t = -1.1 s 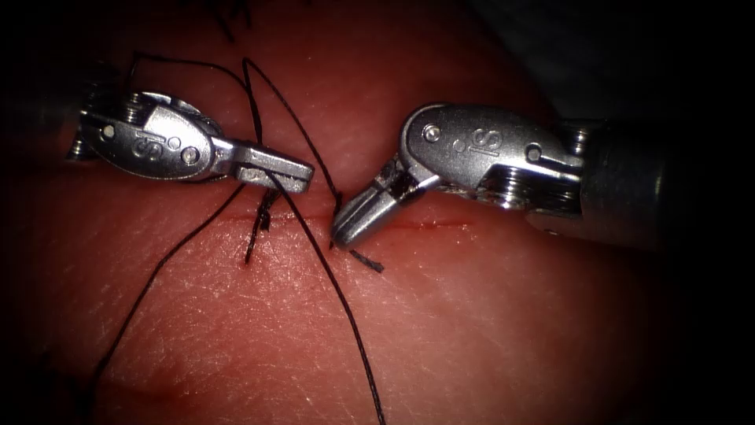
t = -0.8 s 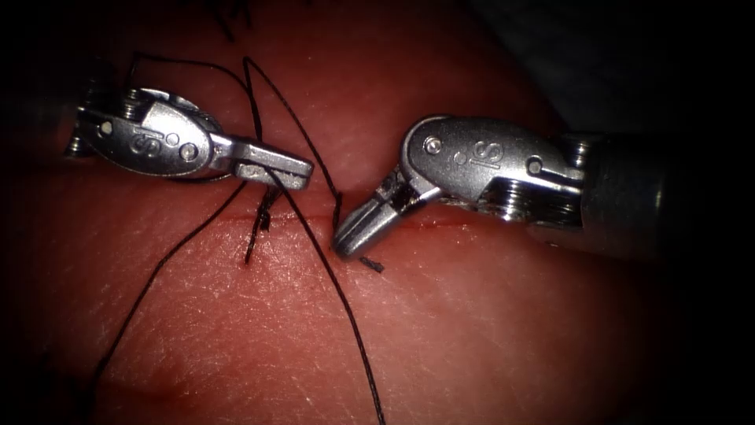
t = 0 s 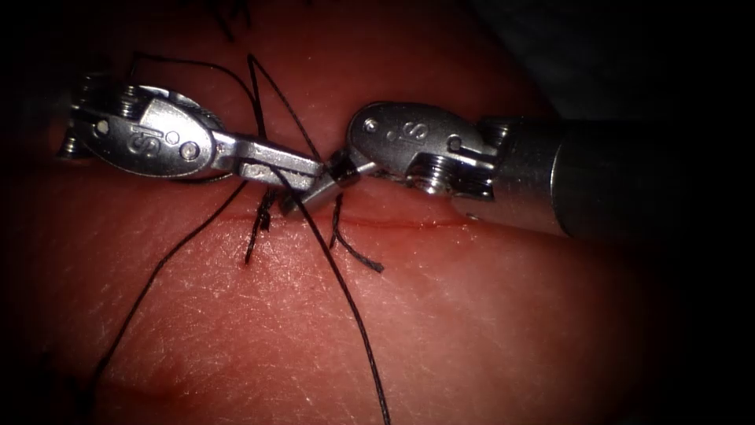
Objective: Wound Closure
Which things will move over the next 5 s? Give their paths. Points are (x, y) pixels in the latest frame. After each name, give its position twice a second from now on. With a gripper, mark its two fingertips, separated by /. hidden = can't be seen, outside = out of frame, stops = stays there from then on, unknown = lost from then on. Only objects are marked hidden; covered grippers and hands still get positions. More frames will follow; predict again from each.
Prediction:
black suture thread: (275, 207) (280, 209) (283, 212) (289, 216) (303, 230) (333, 257) (319, 264) (324, 254) (331, 253) (331, 256) (330, 259)
left gripper: (321, 168)/(315, 187) (339, 195)/(332, 215) (353, 223)/(346, 244) (364, 239)/(359, 259) (354, 237)/(352, 256) (334, 226)/(332, 243) (301, 208)/(298, 226) (305, 178)/(301, 197) (311, 174)/(307, 192) (311, 184)/(306, 202) (310, 194)/(306, 213)
right gripper: (282, 205)/(289, 215) (239, 161)/(245, 170) (207, 150)/(213, 161) (184, 131)/(188, 143) (183, 110)/(194, 137) (189, 106)/(222, 171) (238, 112)/(280, 182) (284, 141)/(329, 196) (319, 179)/(357, 214) (324, 205)/(360, 235) (328, 231)/(363, 256)

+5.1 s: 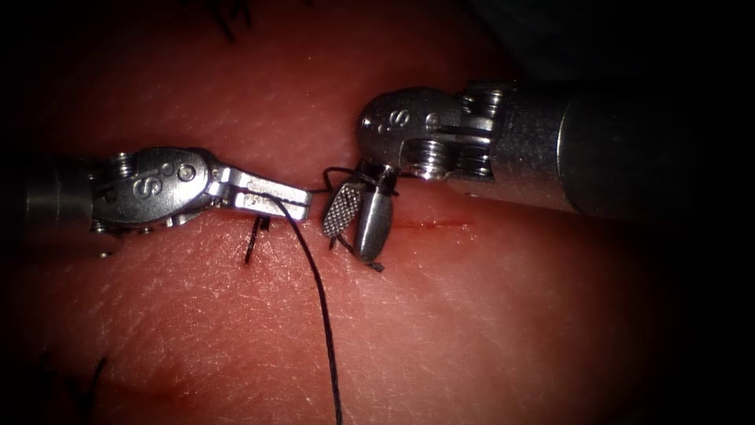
black suture thread: (330, 260) (330, 262) (329, 264) (326, 272) (319, 273) (313, 264) (302, 262) (305, 267) (313, 273) (315, 285) (315, 290)
left gripper: (310, 196)/(306, 215) (310, 195)/(306, 214) (311, 198)/(307, 217) (309, 204)/(303, 224) (303, 205)/(298, 224) (300, 213)/(295, 233) (301, 263)/(295, 282) (314, 340)/(307, 358) outside outside outside
right gripper: (329, 236)/(363, 260) (360, 246)/(396, 276) (356, 261)/(387, 288) (350, 280)/(368, 309) (346, 287)/(352, 296) (349, 257)/(355, 267) (347, 229)/(355, 237) (345, 202)/(354, 208) (344, 191)/(353, 197) stops

